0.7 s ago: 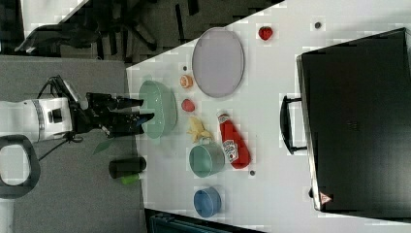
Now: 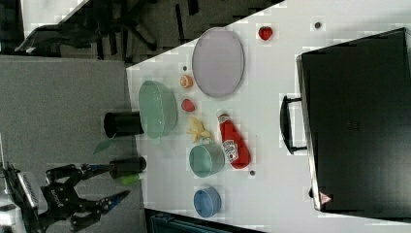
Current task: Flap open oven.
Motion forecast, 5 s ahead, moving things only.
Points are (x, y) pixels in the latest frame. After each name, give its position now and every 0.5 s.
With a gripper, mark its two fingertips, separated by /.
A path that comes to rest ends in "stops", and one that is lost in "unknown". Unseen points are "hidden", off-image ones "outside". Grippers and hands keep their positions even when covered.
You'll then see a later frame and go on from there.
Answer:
oven door with black handle: (304, 124) (304, 124) (304, 124) (304, 124) (304, 124) (304, 124) (304, 124) (304, 124) (298, 123) (291, 123) (290, 123)
black robot gripper: (114, 167)/(129, 192) (156, 166)/(162, 177) (196, 159)/(198, 165) (235, 149)/(234, 153) (274, 138)/(271, 141) (289, 131)/(285, 133) (294, 126)/(289, 127) (297, 121)/(292, 122) (287, 122)/(282, 123) (276, 122)/(272, 123) (269, 123)/(265, 124)

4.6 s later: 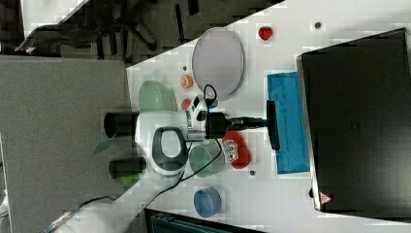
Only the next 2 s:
black robot gripper: (274, 122)/(270, 124) (268, 123)/(263, 124) (262, 124)/(257, 124) (252, 123)/(247, 123) (214, 112)/(210, 109)

